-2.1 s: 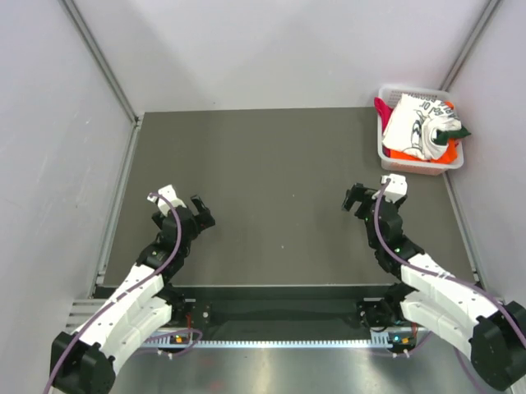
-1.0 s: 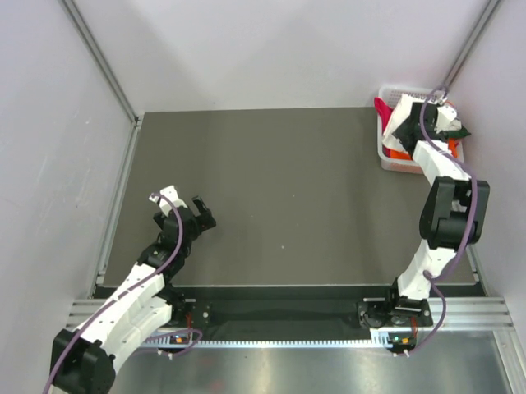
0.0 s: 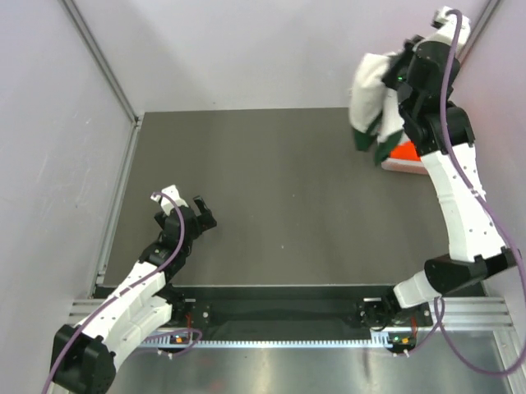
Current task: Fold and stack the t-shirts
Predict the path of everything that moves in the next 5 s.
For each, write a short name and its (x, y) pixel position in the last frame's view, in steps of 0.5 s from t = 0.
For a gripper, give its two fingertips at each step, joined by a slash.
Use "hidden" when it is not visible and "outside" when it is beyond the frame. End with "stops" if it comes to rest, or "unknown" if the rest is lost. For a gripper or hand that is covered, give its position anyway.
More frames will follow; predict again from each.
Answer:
white t-shirt with green sleeves: (383, 105) (290, 155) (284, 227) (284, 227) (284, 227) (284, 223) (286, 222) (288, 221) (288, 221) (289, 220) (300, 213)
robot's left gripper: (183, 222)/(209, 211) (183, 221)/(208, 210) (191, 220)/(217, 212) (213, 222)/(237, 220) (220, 224)/(243, 222) (226, 226)/(249, 226) (240, 227)/(263, 230) (237, 245)/(259, 243) (257, 257)/(276, 254) (276, 255)/(286, 255) (257, 241)/(257, 241)
robot's right gripper: (393, 59)/(394, 60) (319, 112)/(351, 110) (315, 191)/(335, 188) (301, 252)/(319, 245) (304, 257)/(309, 255) (315, 200)/(315, 200) (322, 197)/(323, 197) (326, 193)/(326, 193) (324, 193)/(324, 192) (324, 192)/(324, 192) (344, 185)/(344, 185)

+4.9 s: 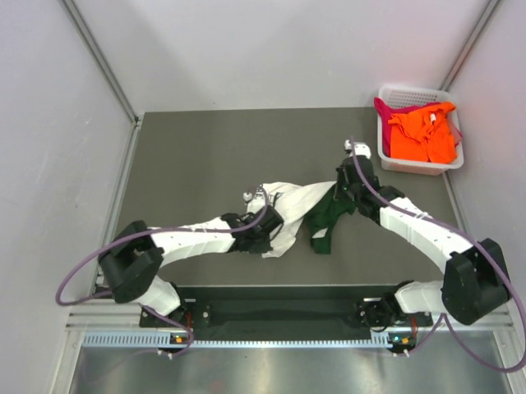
white t-shirt with green sleeves: (295, 216) (282, 221) (262, 231) (241, 240) (240, 242) (242, 244) (242, 243) (246, 227) (260, 186) (266, 203) (266, 207)
robot's left gripper: (264, 247)/(264, 247) (216, 206)/(216, 206) (165, 157)/(165, 157) (170, 144)/(170, 144) (175, 170)/(175, 170) (175, 167)/(175, 167) (173, 167)/(173, 167) (176, 165)/(176, 165) (153, 127)/(153, 127) (157, 153)/(157, 153) (173, 167)/(173, 167)
robot's right gripper: (337, 188)/(338, 188) (366, 146)/(366, 146) (392, 150)/(392, 151) (354, 148)/(374, 151) (318, 236)/(332, 234) (313, 259)/(323, 257) (313, 256)/(322, 255) (316, 190)/(316, 190) (356, 144)/(356, 144) (369, 177)/(369, 177) (356, 190)/(356, 190)

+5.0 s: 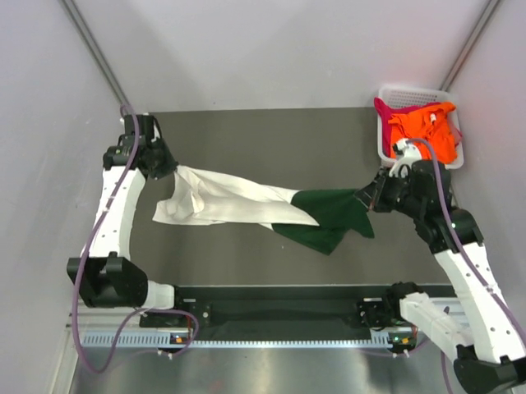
white t-shirt with green sleeves: (265, 207) (267, 220) stops
robot's left gripper: (174, 170)/(174, 170) (185, 184)/(185, 184) (192, 187)/(201, 178) (164, 190)/(182, 170) (165, 197)/(184, 177) (173, 199)/(193, 181) (189, 208)/(209, 194) (201, 199)/(225, 191) (222, 180)/(243, 178) (225, 187)/(239, 187) (217, 196)/(217, 196)
robot's right gripper: (357, 192)/(357, 192) (351, 207)/(351, 207) (335, 188)/(353, 194) (359, 222)/(375, 229) (362, 235)/(373, 243) (366, 235)/(366, 235) (393, 210)/(393, 210) (400, 215)/(400, 216) (394, 218)/(394, 219) stops

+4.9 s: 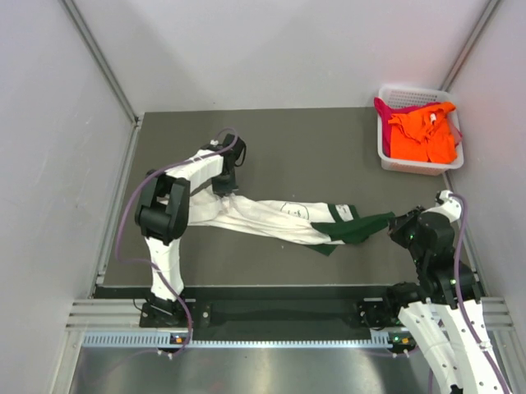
white t-shirt with green sleeves: (270, 218) (267, 216) (275, 220) (280, 222) (274, 225) (274, 225) (274, 225) (274, 225) (274, 224) (272, 212) (274, 191)
robot's left gripper: (222, 196)/(222, 196) (192, 179)/(192, 179) (186, 203)/(186, 203) (181, 213)/(181, 213) (177, 222)/(189, 214) (184, 233)/(194, 225) (187, 237)/(195, 229) (187, 238)/(193, 229) (189, 231)/(189, 231) (189, 200)/(189, 200) (165, 131)/(165, 131)
robot's right gripper: (392, 218)/(392, 218) (389, 220)/(389, 220) (394, 219)/(394, 219) (394, 219)/(394, 219) (394, 220)/(394, 220) (393, 220)/(393, 220) (392, 220)/(392, 220) (391, 220)/(391, 220) (391, 220)/(391, 220) (380, 213)/(380, 213) (374, 113)/(374, 113)

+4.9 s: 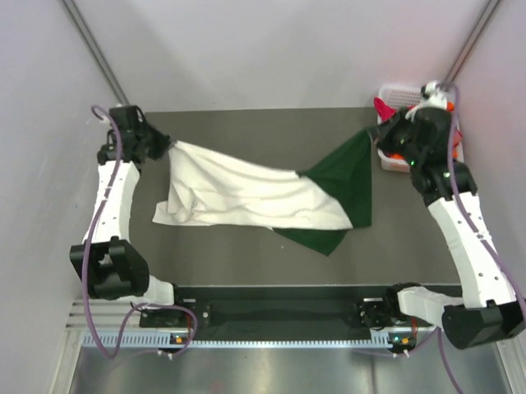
white t-shirt with green sleeves: (270, 194) (302, 172) (298, 233) (273, 158) (275, 124) (279, 148) (283, 172) (262, 169) (281, 132) (281, 158) (275, 185)
robot's left gripper: (173, 142)/(173, 142) (99, 110)/(99, 110) (101, 97)/(101, 97) (152, 114)/(152, 114) (148, 58)/(148, 58) (133, 44)/(133, 44) (73, 41)/(73, 41) (146, 101)/(146, 101) (130, 81)/(130, 81) (104, 87)/(104, 87) (141, 95)/(141, 95)
robot's right gripper: (371, 129)/(371, 129) (482, 115)/(483, 115) outside (389, 69)/(389, 69) (414, 12)/(415, 12) (458, 35)/(459, 36) outside (403, 42)/(403, 42) (416, 54)/(416, 54) outside (429, 39)/(430, 39)

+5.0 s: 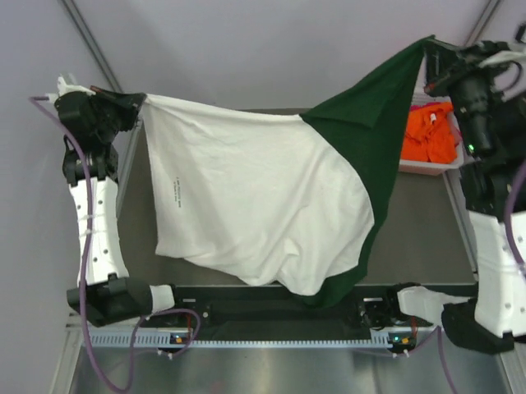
white t-shirt with green sleeves: (273, 183) (288, 109) (291, 116) (286, 172) (281, 187) (280, 187) (280, 184) (280, 182) stops
robot's left gripper: (141, 95)/(141, 95) (139, 34)/(139, 34) (170, 112)/(170, 112) (174, 185)/(174, 185) (182, 229)/(182, 229) (181, 219)/(181, 219) (183, 205)/(183, 205) (194, 200)/(194, 200) (190, 191)/(190, 191) (191, 194)/(191, 194) (186, 195)/(186, 195)
robot's right gripper: (429, 38)/(429, 38) outside (399, 78)/(399, 78) (406, 188)/(406, 188) (393, 214)/(393, 214) (378, 193)/(379, 193) (376, 167)/(376, 167) (384, 159)/(384, 159) (385, 156)/(385, 156) (385, 154)/(385, 154) (377, 152)/(377, 152)

